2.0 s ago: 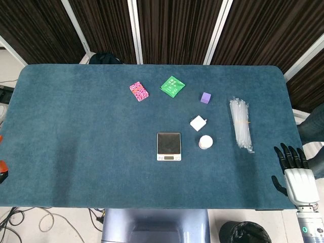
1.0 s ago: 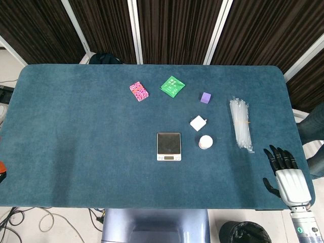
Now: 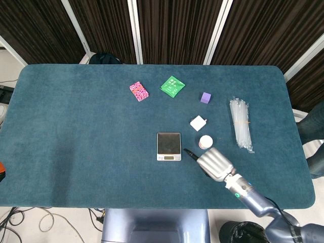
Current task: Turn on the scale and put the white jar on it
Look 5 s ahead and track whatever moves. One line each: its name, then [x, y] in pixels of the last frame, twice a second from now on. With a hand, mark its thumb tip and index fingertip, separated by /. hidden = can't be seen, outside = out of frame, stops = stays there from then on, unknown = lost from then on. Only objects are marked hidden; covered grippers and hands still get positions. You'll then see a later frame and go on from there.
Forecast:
right robot hand: [205, 171]/[184, 149] [189, 172]/[169, 154] [183, 171]/[164, 155] [178, 170]/[160, 155] [176, 170]/[159, 157] [175, 170]/[159, 157] [175, 170]/[159, 157] [175, 170]/[159, 158] [176, 170]/[160, 158] [175, 169]/[160, 157] [176, 164]/[160, 148]

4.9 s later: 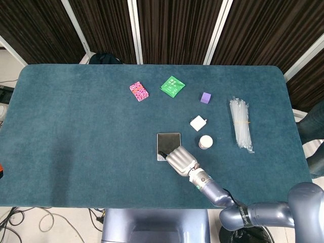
white jar: [206, 142] [206, 142] hidden [206, 142] [206, 142] [204, 142] [190, 139] [180, 142] [174, 143] stops
right robot hand: [175, 166]/[159, 152] [182, 156]/[164, 131] [196, 147]/[185, 126] [204, 147]/[193, 126] [207, 149]/[197, 129] [205, 148]/[198, 133] [192, 146]/[184, 131] [182, 149]/[172, 133] [177, 151]/[165, 131] [192, 150]/[179, 124] [236, 159]/[230, 130]

